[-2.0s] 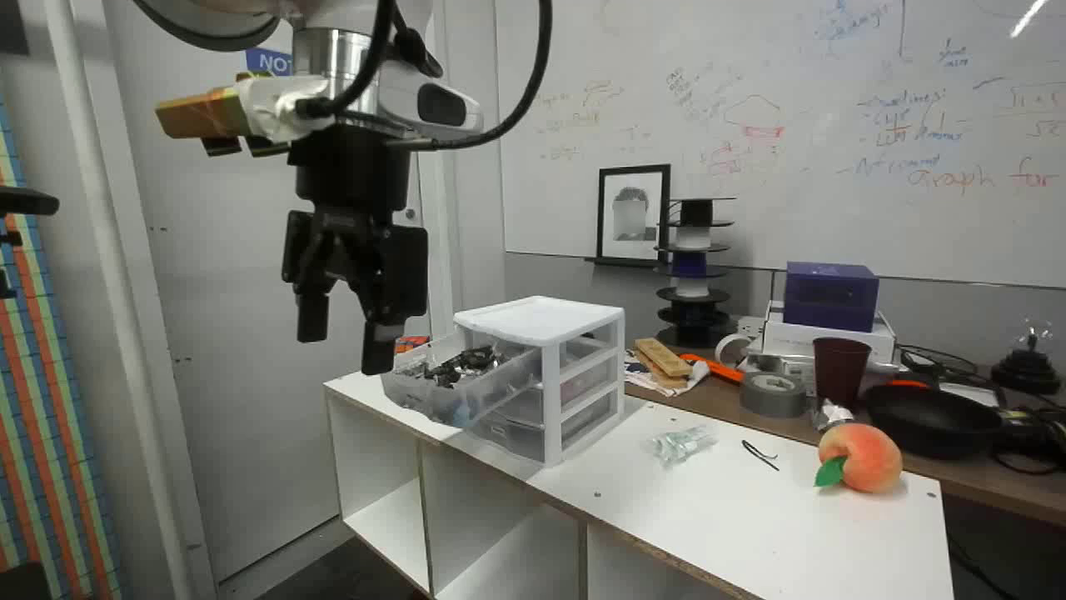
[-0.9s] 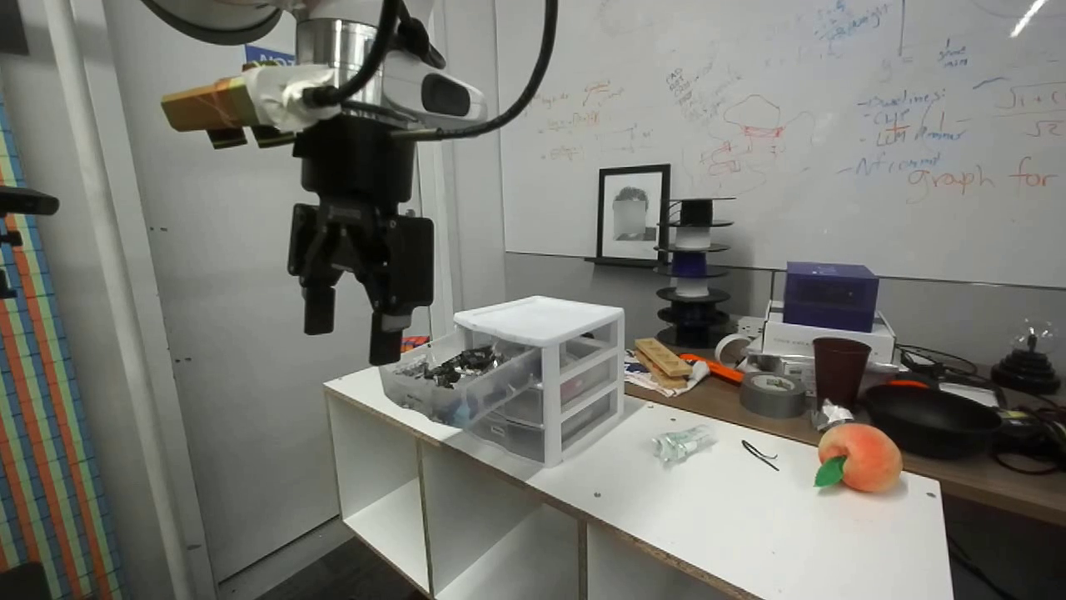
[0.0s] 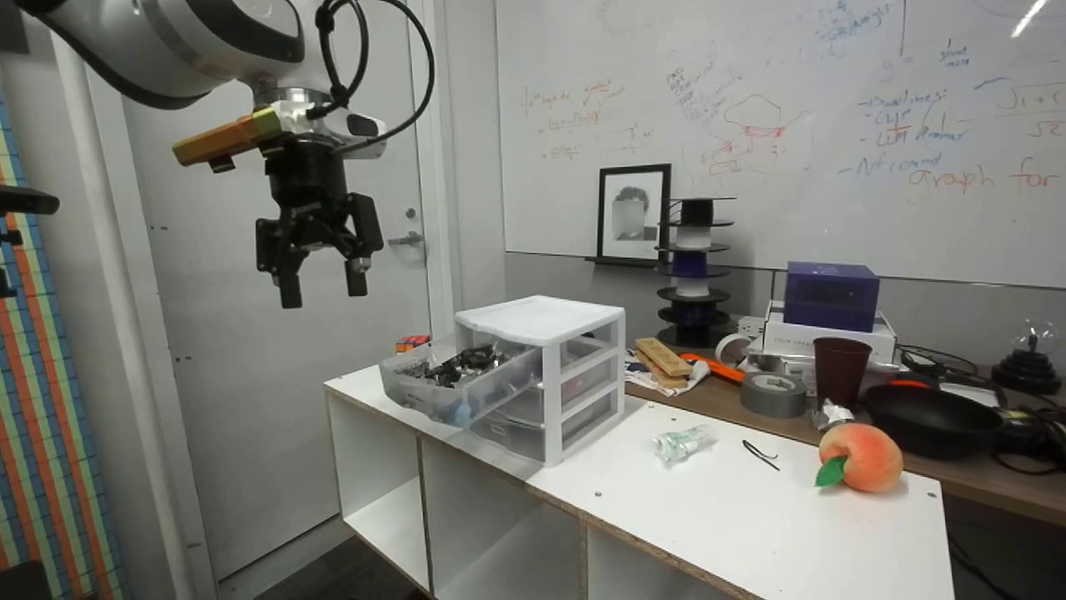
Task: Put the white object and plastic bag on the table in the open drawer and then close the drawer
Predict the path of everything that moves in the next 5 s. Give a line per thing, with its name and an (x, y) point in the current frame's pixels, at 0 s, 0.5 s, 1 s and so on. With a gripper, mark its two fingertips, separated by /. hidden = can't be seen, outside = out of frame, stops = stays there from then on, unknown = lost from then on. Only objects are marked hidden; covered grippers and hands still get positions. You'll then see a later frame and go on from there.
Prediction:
gripper: (359, 296)/(297, 308) (406, 337)/(351, 344) (392, 353)/(342, 360) (416, 360)/(374, 364) (433, 371)/(398, 368) (439, 380)/(408, 374) (439, 388)/(410, 380) (429, 388)/(409, 381) (415, 388)/(409, 386) (421, 388)/(413, 387) (393, 327)/(385, 328)

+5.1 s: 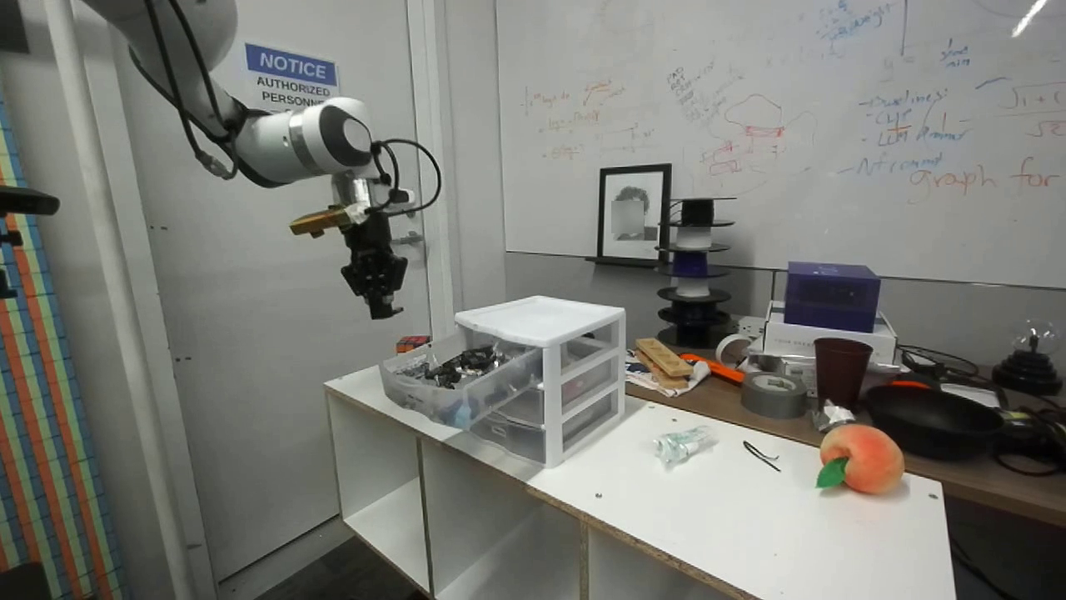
small white object: (390, 310) (393, 247) (436, 248) (471, 302) (471, 333) (472, 359) stops
gripper: (388, 317)/(380, 318) (385, 244)/(377, 246) (437, 241)/(427, 242) (459, 331)/(448, 329) (462, 378)/(451, 374) (490, 349)/(453, 343) (574, 261)/(498, 263) (734, 321)/(635, 317) (739, 420)/(660, 397) (735, 442)/(668, 415) (726, 462)/(666, 432)

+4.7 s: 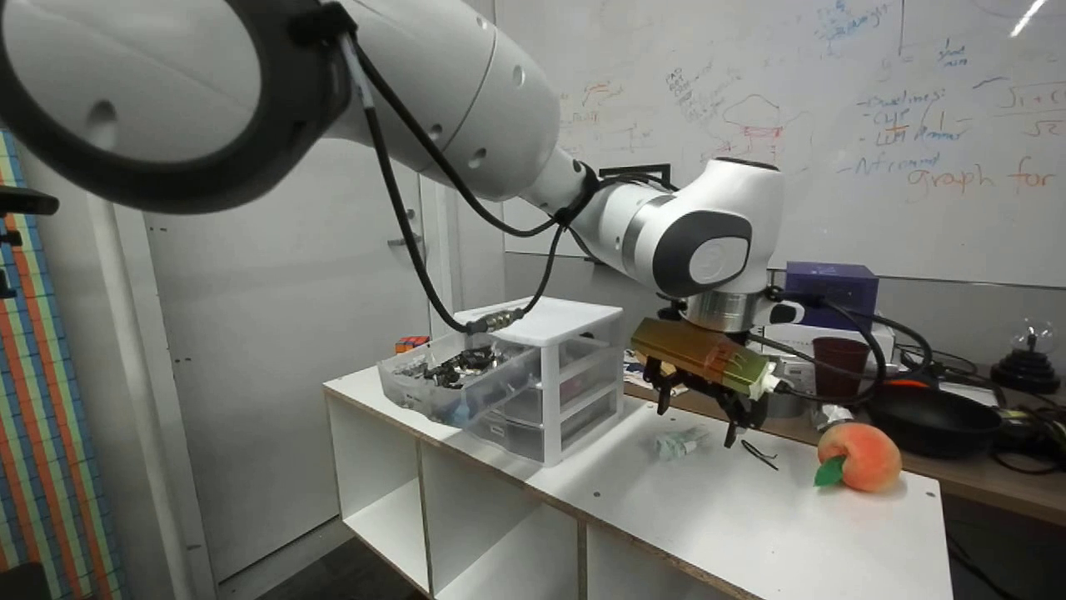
small clear plastic bag: (683, 443) (683, 443) (677, 441) (673, 421) (661, 338) (562, 289) (431, 307) (374, 334) (403, 336) (420, 344) (429, 356)
gripper: (728, 446)/(665, 417) (721, 471)/(675, 446) (685, 453)/(675, 448) (686, 443)/(681, 442) (680, 350)/(676, 349) (591, 298)/(586, 298) (427, 322)/(422, 322) (391, 373)/(386, 373) (421, 354)/(416, 354) (453, 354)/(448, 354) (480, 365)/(452, 363)

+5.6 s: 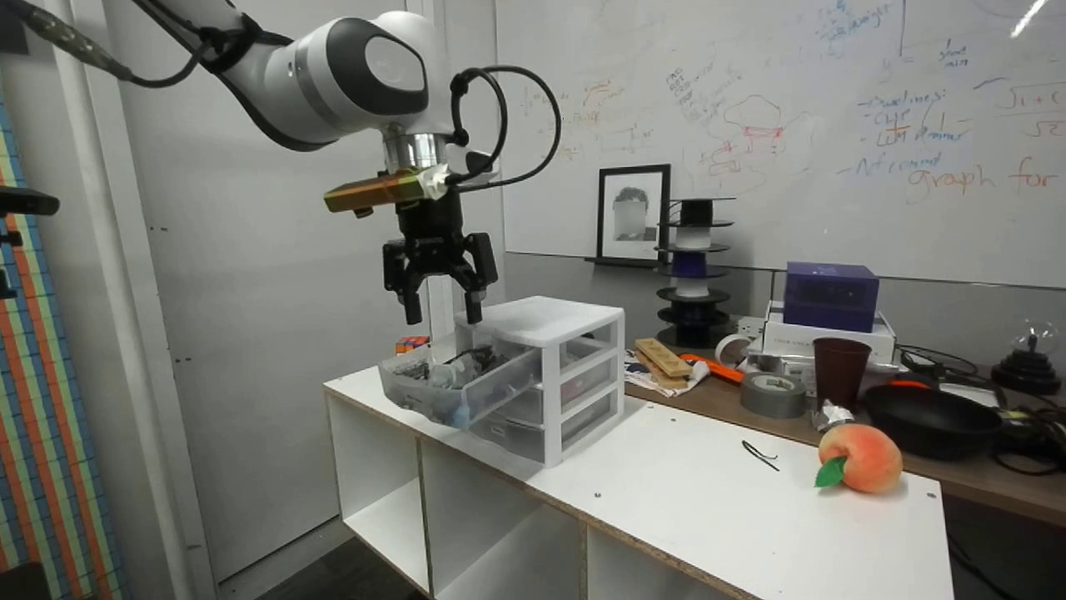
small clear plastic bag: (440, 370) (440, 370) (440, 370) (440, 370) (440, 370) (451, 367) (482, 357) hidden hidden hidden hidden
translucent plastic drawer: (468, 377) (468, 377) (468, 377) (468, 377) (468, 377) (477, 373) (501, 362) (525, 351) (535, 347) stops
gripper: (475, 323)/(418, 325) (391, 334)/(335, 335) (364, 378)/(310, 375) (420, 426)/(375, 415) (390, 441)/(377, 437) (402, 411)/(400, 410) (440, 396)/(437, 396) (489, 386)/(486, 385) (498, 374)/(496, 374) (447, 371)/(443, 370) (380, 262)/(376, 262)

